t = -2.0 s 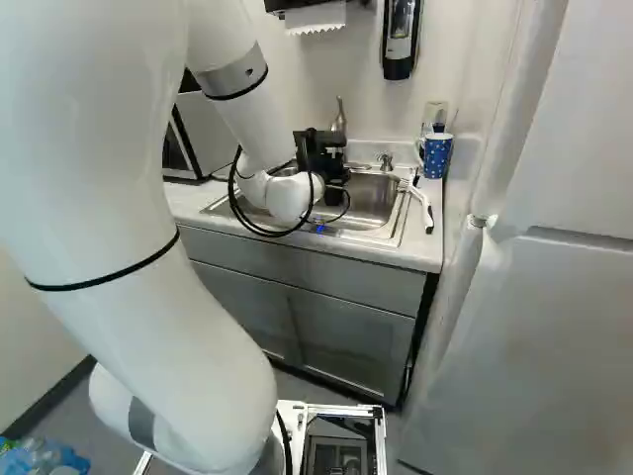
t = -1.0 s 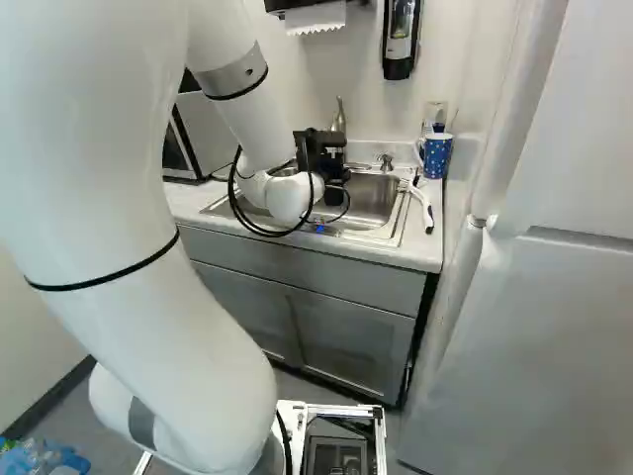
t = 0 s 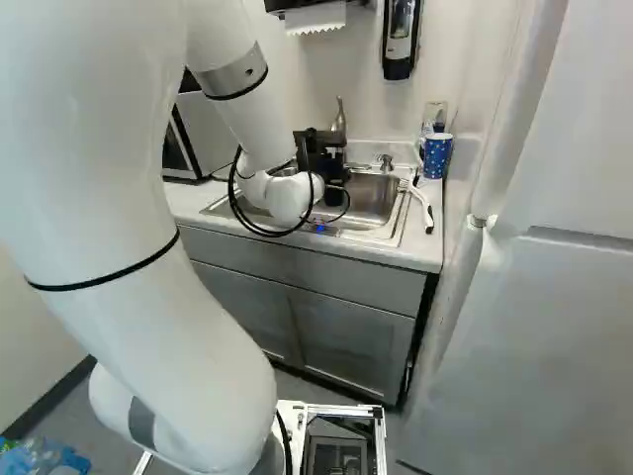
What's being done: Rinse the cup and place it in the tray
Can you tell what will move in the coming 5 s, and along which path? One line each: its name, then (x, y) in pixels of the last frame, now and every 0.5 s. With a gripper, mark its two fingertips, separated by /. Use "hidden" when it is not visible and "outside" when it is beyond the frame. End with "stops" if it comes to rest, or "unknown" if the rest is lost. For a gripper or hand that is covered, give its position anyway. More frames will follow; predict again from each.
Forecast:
dark blue cup: (333, 183) (323, 183) (309, 181) (294, 175) (283, 167) (272, 159) (267, 155) (266, 154) (265, 153) (263, 151) (262, 148)
black robot gripper: (320, 172)/(346, 174) (310, 172)/(336, 174) (296, 169)/(321, 171) (281, 164)/(307, 165) (270, 157)/(296, 158) (260, 148)/(285, 149) (255, 144)/(280, 147) (255, 142)/(279, 149) (256, 140)/(278, 151) (257, 137)/(275, 154) (260, 135)/(272, 155)

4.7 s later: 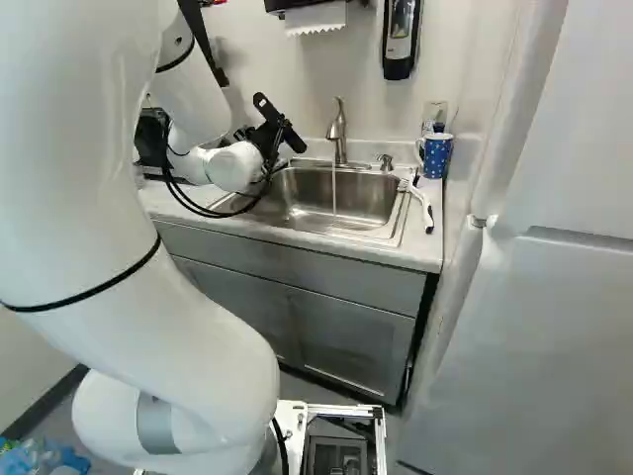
black robot gripper: (258, 136)/(274, 154) (261, 134)/(271, 156) (263, 133)/(269, 157) (266, 133)/(267, 157) (270, 133)/(263, 157) (271, 134)/(262, 156) (268, 133)/(265, 157) (265, 133)/(268, 157) (262, 133)/(271, 156) (259, 135)/(274, 155) (257, 137)/(276, 153)

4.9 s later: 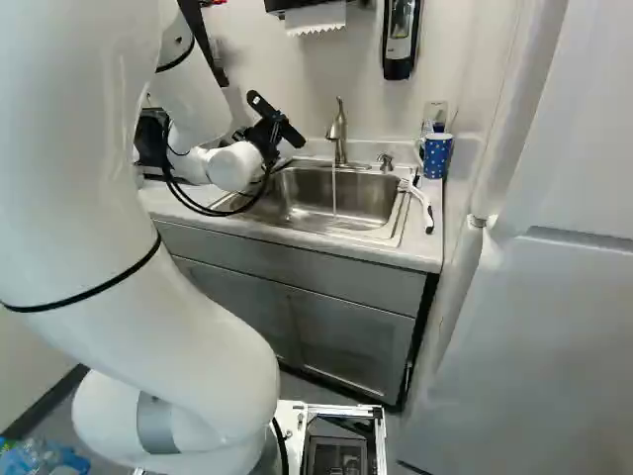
dark blue cup: (263, 150) (264, 152) (266, 155) (267, 156) (264, 154) (258, 151) (253, 148) (250, 149) stops
black robot gripper: (257, 137)/(276, 153) (256, 140)/(278, 151) (255, 142)/(280, 149) (255, 145)/(280, 147) (251, 144)/(277, 145) (246, 141)/(271, 142) (242, 139)/(266, 140) (239, 141)/(263, 142) (238, 145)/(262, 146) (236, 145)/(264, 147) (230, 143)/(271, 144)

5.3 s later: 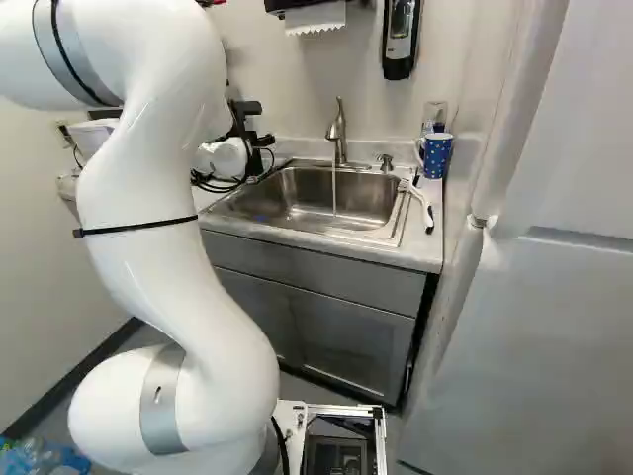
black robot gripper: (229, 139)/(271, 140) (228, 130)/(270, 131) (226, 123)/(269, 124) (226, 116)/(268, 118) (228, 109)/(271, 111) (236, 102)/(279, 104) (244, 93)/(287, 95) (257, 85)/(300, 87) (269, 76)/(313, 78) (282, 69)/(326, 71) (293, 75)/(336, 77)

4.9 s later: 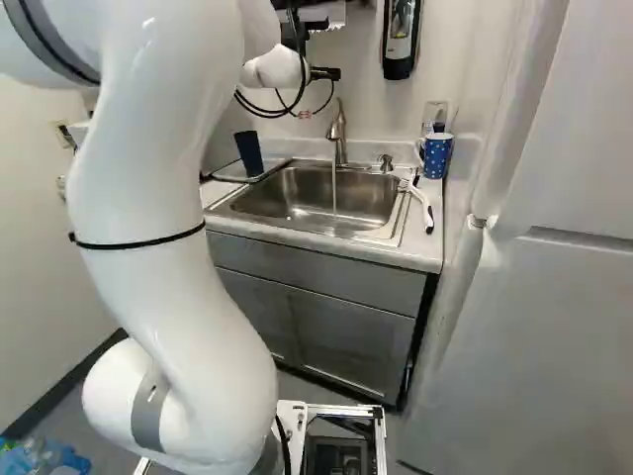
black robot gripper: (292, 73)/(335, 75) (297, 80)/(339, 82) (296, 86)/(339, 88) (294, 90)/(337, 94) (291, 93)/(336, 98) (292, 97)/(341, 101) (293, 100)/(345, 105) (293, 119)/(347, 123) (294, 141)/(347, 143) (295, 150)/(346, 153) (295, 160)/(344, 162)

